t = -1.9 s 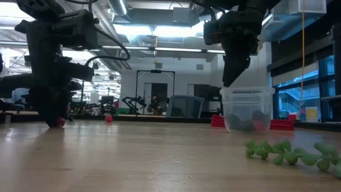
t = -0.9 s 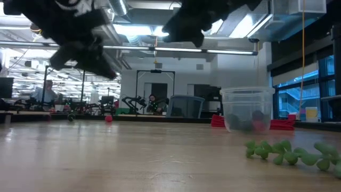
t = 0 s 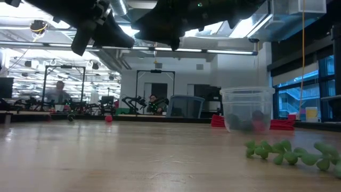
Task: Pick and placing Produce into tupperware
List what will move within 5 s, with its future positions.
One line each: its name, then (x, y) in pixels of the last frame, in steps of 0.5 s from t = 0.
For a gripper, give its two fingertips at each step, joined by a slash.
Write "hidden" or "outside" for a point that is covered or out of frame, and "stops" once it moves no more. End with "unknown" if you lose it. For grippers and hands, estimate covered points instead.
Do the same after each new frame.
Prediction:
dark red cherry: (129, 42) (129, 29) (128, 21) hidden (134, 26) (131, 21) (130, 20) hidden hidden hidden (135, 2)
robot's left gripper: (132, 43)/(132, 46) (135, 30)/(134, 32) (136, 27)/(135, 30) (139, 31)/(139, 33) (138, 29)/(138, 32) (134, 23)/(133, 27) (133, 21)/(132, 26) (137, 13)/(136, 18) (140, 13)/(139, 18) (139, 11)/(138, 16) (139, 3)/(138, 8)
robot's right gripper: (132, 27)/(135, 35) (132, 27)/(135, 35) (132, 26)/(134, 32) (132, 25)/(132, 26) (134, 32)/(134, 32) (135, 34)/(135, 34) (133, 30)/(134, 32) (130, 17)/(132, 27) (129, 10)/(129, 14) (130, 15)/(130, 18) (131, 16)/(132, 27)

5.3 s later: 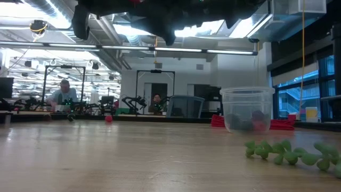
dark red cherry: (135, 1) (135, 1) (135, 1) (134, 2) (134, 3) (148, 37) (219, 71) (228, 85) (237, 99) (246, 113) (247, 114)
robot's left gripper: (139, 2)/(138, 8) (139, 2)/(138, 8) (139, 2)/(138, 7) (138, 3)/(138, 8) (138, 5)/(137, 10) (125, 14)/(130, 23) (136, 56)/(139, 56) (115, 91)/(119, 91) stops
robot's right gripper: (130, 12)/(131, 25) (129, 11)/(130, 18) (130, 13)/(130, 17) (130, 14)/(130, 14) (130, 17)/(130, 17) (148, 49)/(148, 49) (229, 78)/(229, 78) (243, 84)/(243, 84) (254, 106)/(254, 106) (250, 107)/(250, 107) (244, 93)/(243, 95)

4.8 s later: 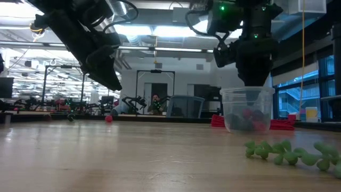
robot's left gripper: (116, 90)/(120, 90) (116, 90)/(122, 89) (119, 91)/(126, 87) (112, 90)/(122, 89) (106, 111)/(116, 112) (105, 118)/(115, 119) (104, 120)/(114, 122) (104, 120)/(112, 122) (108, 120)/(112, 121) (129, 105)/(131, 104) (162, 63)/(163, 66)
robot's right gripper: (249, 106)/(249, 106) (224, 60)/(223, 63) (225, 50)/(224, 55) (224, 52)/(222, 56) (224, 52)/(222, 57) (225, 55)/(224, 59) (225, 55)/(224, 59) (226, 55)/(224, 60) (225, 55)/(224, 60) (224, 53)/(225, 61) (208, 49)/(210, 61)

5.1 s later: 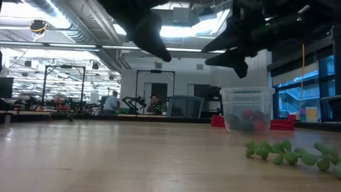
bright red berry: hidden hidden hidden hidden (170, 55) (178, 74) (202, 78) (232, 89) (243, 93) (237, 113) (234, 122)
robot's left gripper: (166, 58)/(169, 61) (171, 52)/(173, 54) (171, 52)/(173, 54) (171, 52)/(174, 53) (171, 53)/(173, 55) (171, 56)/(173, 57) (155, 73)/(157, 75) (143, 80)/(145, 85) (142, 81)/(144, 85) (142, 81)/(144, 85) (118, 65)/(123, 69)
robot's right gripper: (204, 50)/(205, 62) (179, 47)/(181, 61) (166, 45)/(169, 59) (163, 47)/(165, 54) (164, 50)/(165, 55) (171, 67)/(172, 72) (193, 77)/(194, 81) (235, 88)/(236, 90) (234, 95)/(236, 97) (233, 94)/(236, 97) (230, 87)/(232, 90)

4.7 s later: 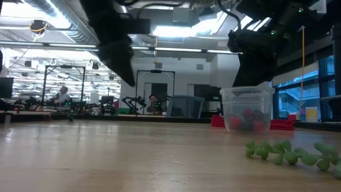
black cherry: (71, 117) (71, 117) (71, 117) (71, 117) (71, 117) (72, 117) (79, 115) (104, 95) (143, 40) (163, 20) (168, 21)
robot's left gripper: (135, 80)/(136, 86) (107, 75)/(113, 76) (85, 91)/(95, 95) (68, 108)/(80, 112) (64, 117)/(78, 120) (64, 121)/(76, 124) (69, 122)/(74, 124) (107, 101)/(111, 99) (150, 44)/(151, 40) (167, 24)/(167, 19) (172, 26)/(172, 22)
robot's right gripper: (232, 93)/(235, 95) (226, 84)/(228, 87) (225, 83)/(227, 86) (217, 75)/(218, 79) (217, 75)/(219, 79) (217, 76)/(219, 79) (217, 75)/(219, 79) (215, 73)/(217, 77) (195, 40)/(196, 46) (181, 25)/(183, 34) (173, 26)/(176, 41)

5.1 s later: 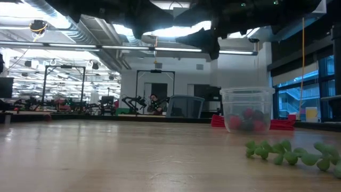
black cherry: (169, 20) (169, 14) (170, 9) (169, 9) (169, 9) (169, 10) (170, 14) (203, 42) (228, 72) (234, 90) (244, 110)
robot's left gripper: (172, 24)/(172, 20) (173, 15)/(174, 11) (174, 10)/(174, 6) (173, 14)/(173, 9) (173, 14)/(173, 10) (173, 15)/(173, 10) (173, 19)/(172, 13) (157, 23)/(158, 13) (132, 61)/(133, 54) stops
robot's right gripper: (173, 23)/(175, 40) (171, 14)/(173, 36) (157, 4)/(159, 26) (157, 12)/(158, 22) (158, 22)/(158, 24) (158, 24)/(158, 24) (160, 30)/(160, 30) (188, 55)/(188, 55) (243, 88)/(243, 88) (248, 106)/(248, 107) (247, 108)/(248, 109)

